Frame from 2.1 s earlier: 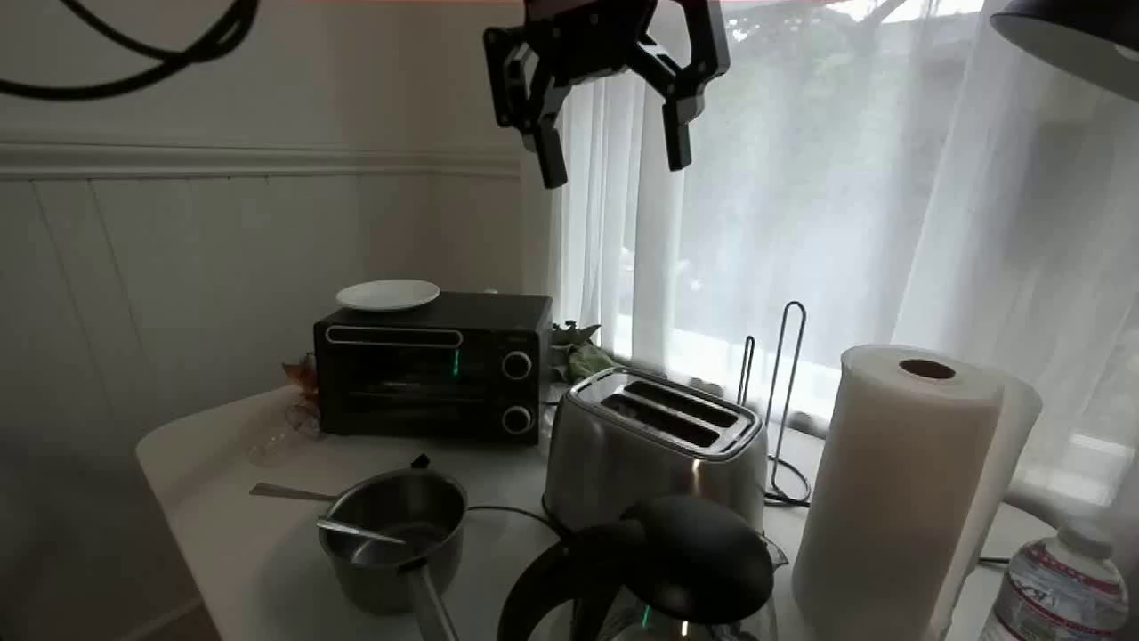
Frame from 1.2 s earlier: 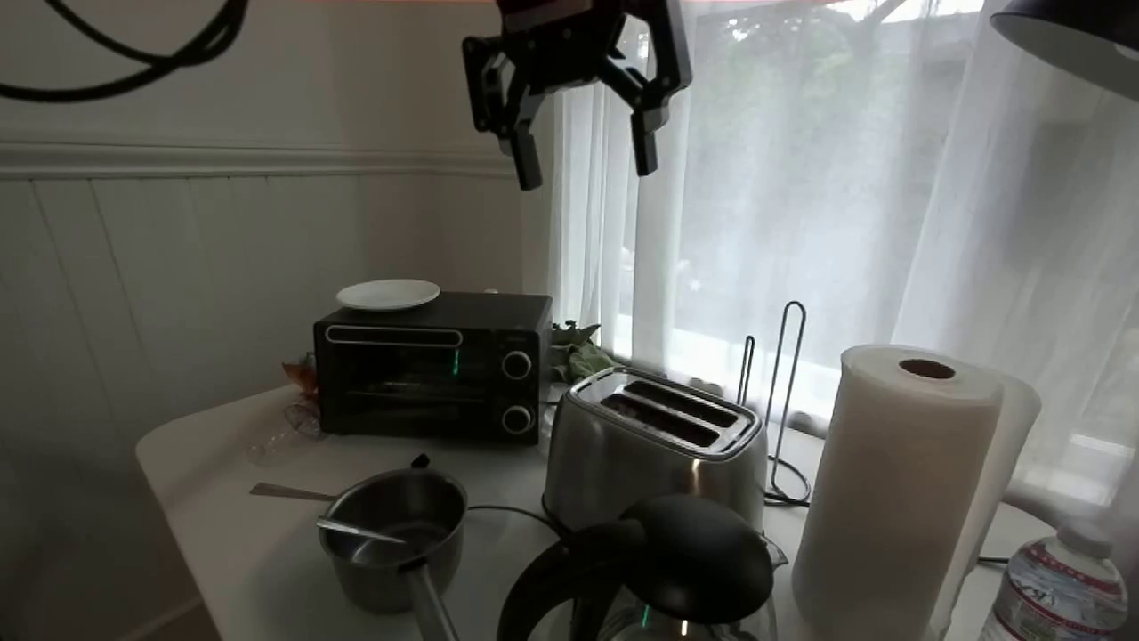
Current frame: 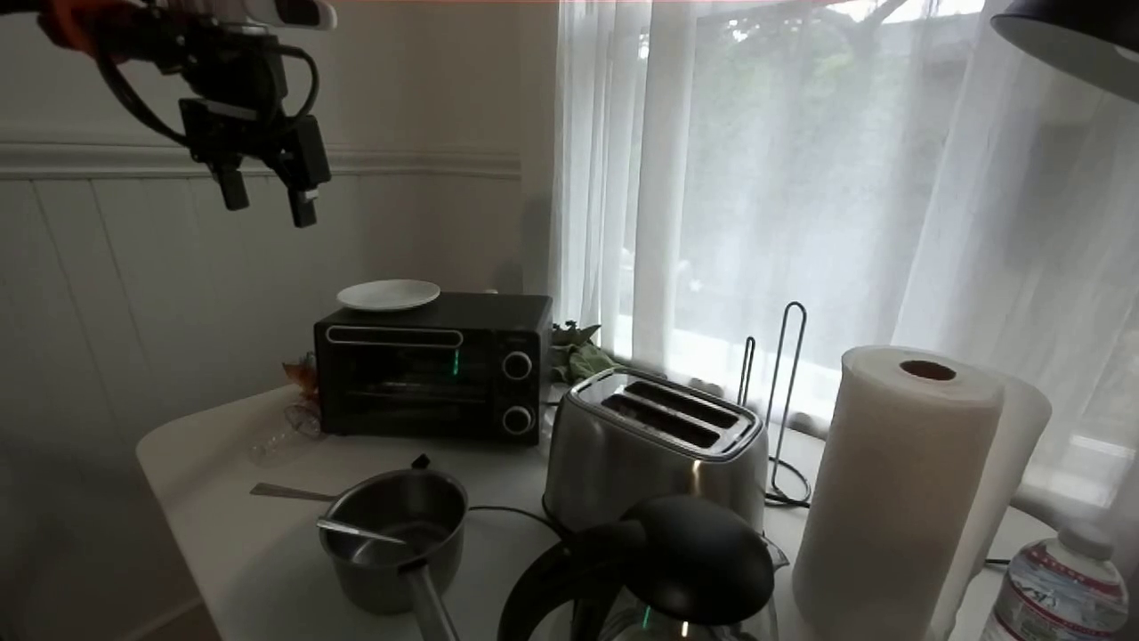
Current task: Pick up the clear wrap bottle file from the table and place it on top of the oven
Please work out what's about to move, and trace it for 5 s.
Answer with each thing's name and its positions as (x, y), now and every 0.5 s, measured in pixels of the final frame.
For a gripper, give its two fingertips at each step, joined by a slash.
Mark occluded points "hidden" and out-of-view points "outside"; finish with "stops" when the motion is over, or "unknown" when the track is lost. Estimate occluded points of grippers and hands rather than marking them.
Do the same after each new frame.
gripper: (306, 223)/(245, 208) (310, 227)/(249, 211) (311, 259)/(251, 243) (258, 330)/(208, 301) (252, 394)/(212, 357) (267, 427)/(225, 393) (269, 425)/(227, 391) (274, 426)/(233, 392) (290, 433)/(250, 401) (299, 442)/(264, 414) (301, 443)/(281, 427)

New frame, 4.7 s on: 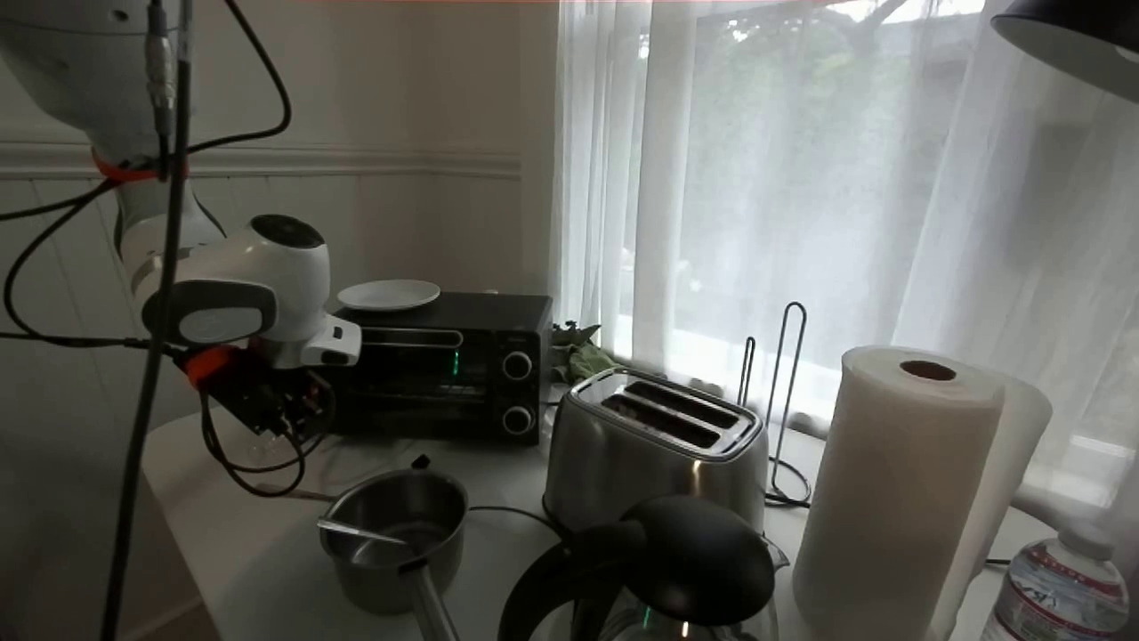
gripper: (297, 443)/(268, 420) (304, 445)/(285, 430) (299, 440)/(285, 429) (304, 435)/(284, 419) (291, 426)/(272, 408) (288, 449)/(268, 426) (285, 453)/(266, 432) (283, 444)/(264, 421) (277, 450)/(263, 432) (274, 441)/(266, 431) (269, 436)/(268, 434)

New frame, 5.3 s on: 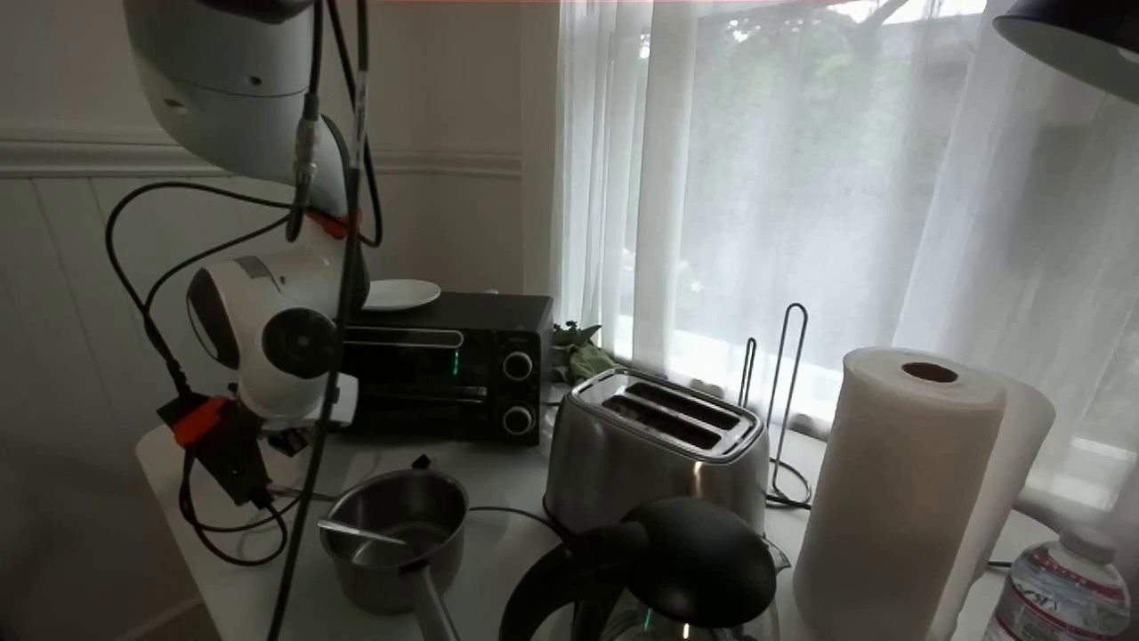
clear plastic bottle: (285, 427) hidden hidden hidden (335, 246) (404, 251) (455, 281) (465, 289) (471, 283) (483, 267) (490, 270)
gripper: (258, 437)/(257, 435) (224, 437)/(223, 436) (199, 394)/(197, 393) (203, 302)/(202, 300) (289, 256)/(288, 254) (370, 259)/(369, 257) (418, 288)/(418, 287) (428, 295)/(427, 293) (435, 286)/(434, 285) (452, 267)/(451, 265) (458, 274)/(457, 272)

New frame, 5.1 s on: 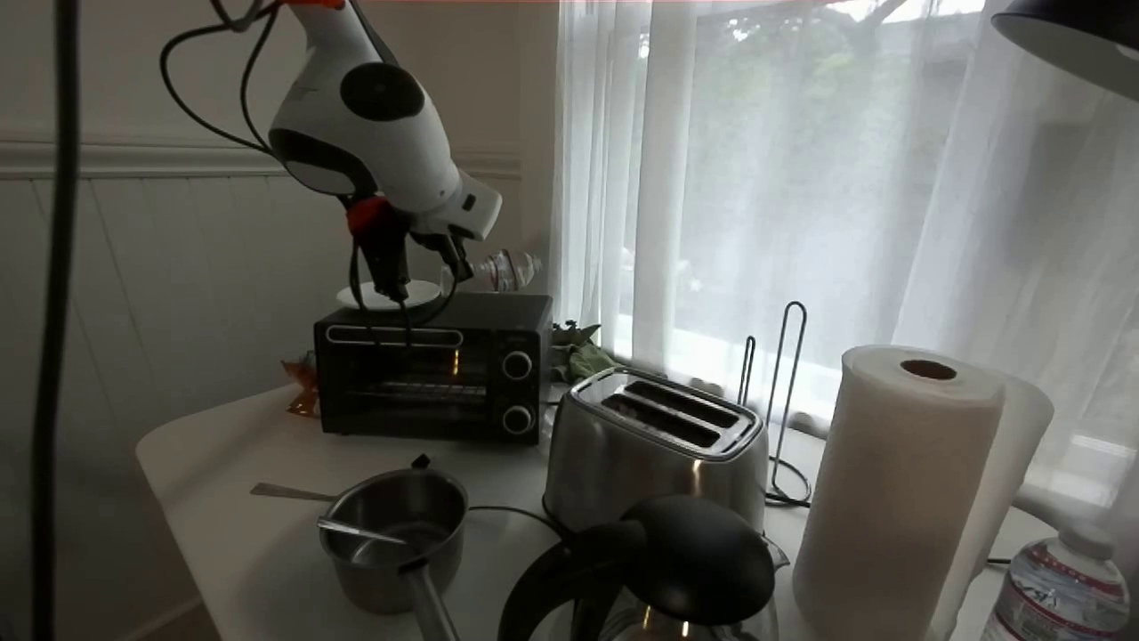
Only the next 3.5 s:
gripper: (460, 275)/(459, 274) (462, 283)/(459, 277) (463, 289)/(457, 276) (466, 294)/(453, 263) (468, 288)/(447, 246) (456, 313)/(424, 275) (464, 298)/(417, 270) (415, 256)/(359, 233)

